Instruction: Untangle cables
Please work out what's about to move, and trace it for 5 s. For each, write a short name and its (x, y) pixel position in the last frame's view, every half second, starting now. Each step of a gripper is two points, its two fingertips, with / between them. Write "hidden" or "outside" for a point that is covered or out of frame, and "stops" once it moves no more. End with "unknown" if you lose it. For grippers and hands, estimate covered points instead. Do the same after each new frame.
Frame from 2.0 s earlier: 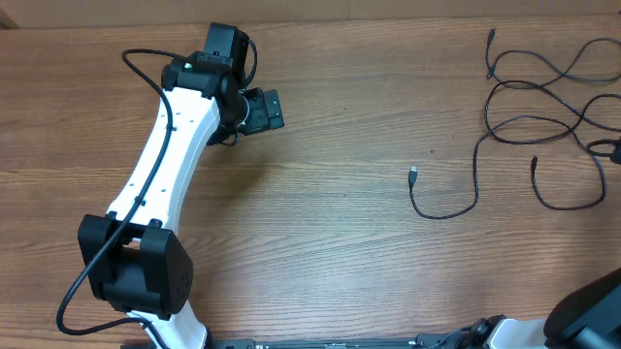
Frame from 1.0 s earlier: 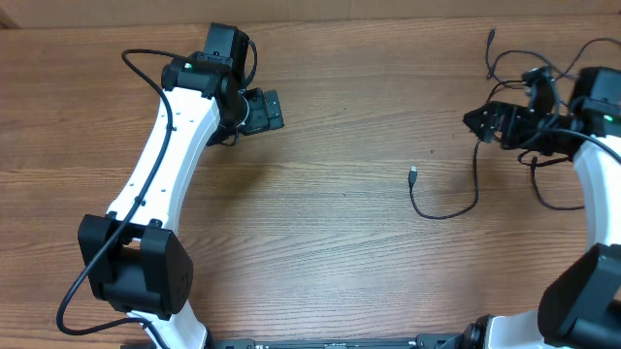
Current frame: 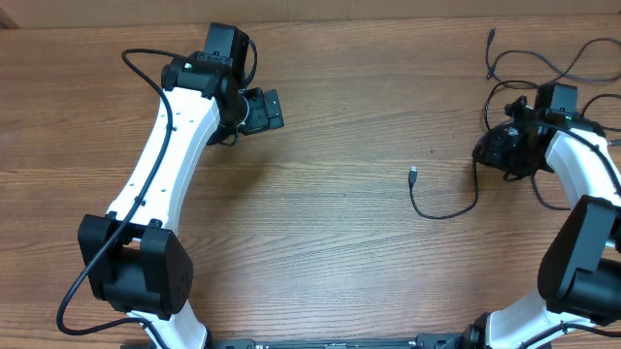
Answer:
black USB cable: (514, 168) (514, 168) (514, 168) (514, 168) (514, 168) (514, 168) (524, 171) (547, 179) (568, 186) (564, 188) (562, 190)
robot's right gripper: (475, 155)/(491, 160) (466, 170)/(479, 171) (471, 172)/(481, 173) (474, 177)/(474, 177) (467, 174)/(482, 176) (472, 179)/(472, 179) (482, 174)/(482, 174) (536, 173)/(536, 173) (568, 174)/(568, 174) (555, 165)/(555, 165) (554, 175)/(554, 175)

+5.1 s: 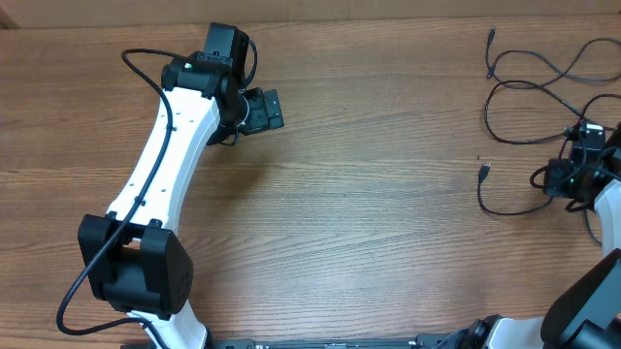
black USB cable: (562, 190) (569, 198) (571, 201) (571, 201) (571, 201) (571, 201) (569, 200) (567, 199) stops
robot's right gripper: (555, 176)/(555, 176) (569, 199)/(570, 199) (562, 199)/(577, 203) (566, 171)/(613, 190) (607, 190)/outside (612, 217)/outside (613, 224)/(613, 224) outside outside (617, 178)/(617, 178) (601, 172)/(603, 181)

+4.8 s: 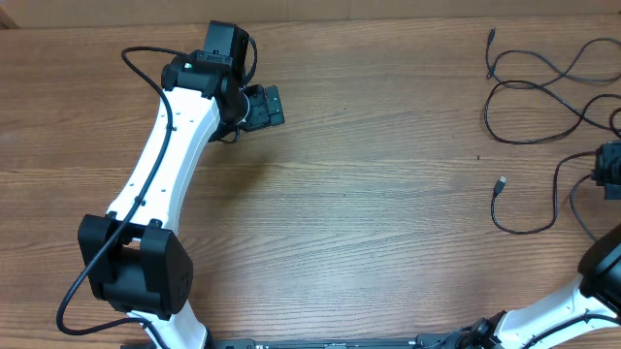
robot's right gripper: (600, 175)/(600, 175) (599, 158)/(607, 199) (581, 145)/(592, 177) (555, 164)/(566, 186) (501, 167)/(526, 194) (502, 178)/(518, 190) (488, 195)/(496, 201) (494, 190)/(494, 190) (502, 187)/(502, 187) (503, 164)/(535, 197) (511, 137)/(550, 174)

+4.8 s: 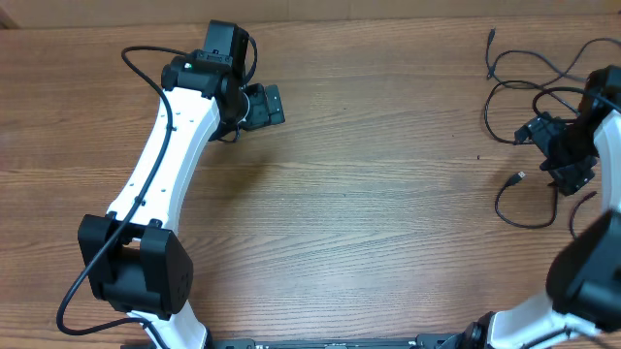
robot's left gripper: (231, 129)/(277, 116) (236, 138)/(283, 126) (241, 142)/(297, 138) (206, 181)/(264, 174) (191, 187)/(249, 177) (202, 185)/(258, 175) (127, 198)/(184, 176) (138, 217)/(195, 205) (129, 219)/(187, 204) (136, 249)/(192, 232) (139, 260)/(195, 243)
robot's right gripper: (516, 146)/(551, 182) (486, 137)/(535, 166) (486, 165)/(539, 191) (493, 167)/(546, 192) (490, 164)/(543, 189) (489, 164)/(542, 189) (489, 162)/(542, 187) (490, 157)/(543, 182) (490, 157)/(543, 181) (490, 157)/(543, 182) (489, 164)/(542, 189)

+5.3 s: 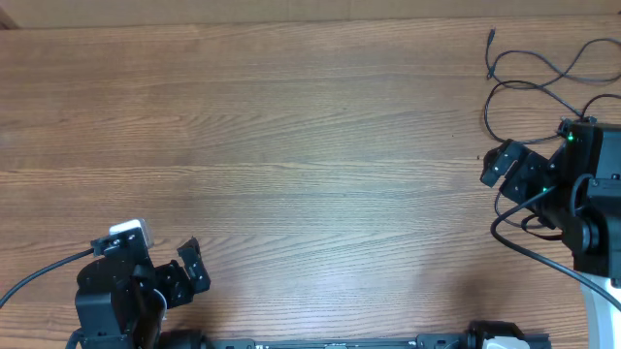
robot's right gripper: (488, 166)/(541, 191) (480, 157)/(529, 180) (451, 181)/(498, 182) (437, 198)/(484, 188) (438, 201)/(488, 188) (436, 204)/(486, 193) (437, 204)/(489, 192) (437, 204)/(489, 192) (437, 204)/(489, 192) (438, 204)/(490, 192) (443, 202)/(496, 193)

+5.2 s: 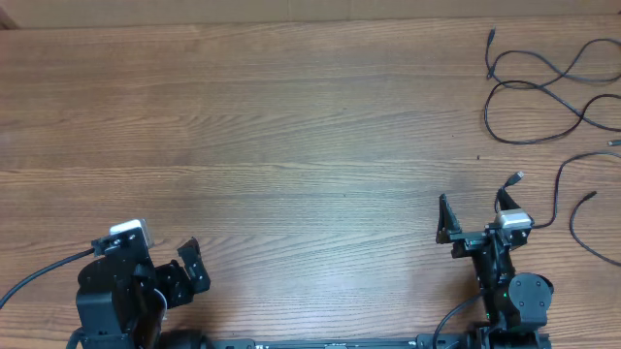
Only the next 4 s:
robot's left gripper: (139, 260)/(195, 243) (139, 260)/(195, 243) (139, 260)/(195, 243) (139, 260)/(195, 243) (139, 235)/(196, 222) (151, 221)/(210, 220) (156, 217)/(215, 222) (159, 214)/(218, 218) (163, 205)/(220, 210)

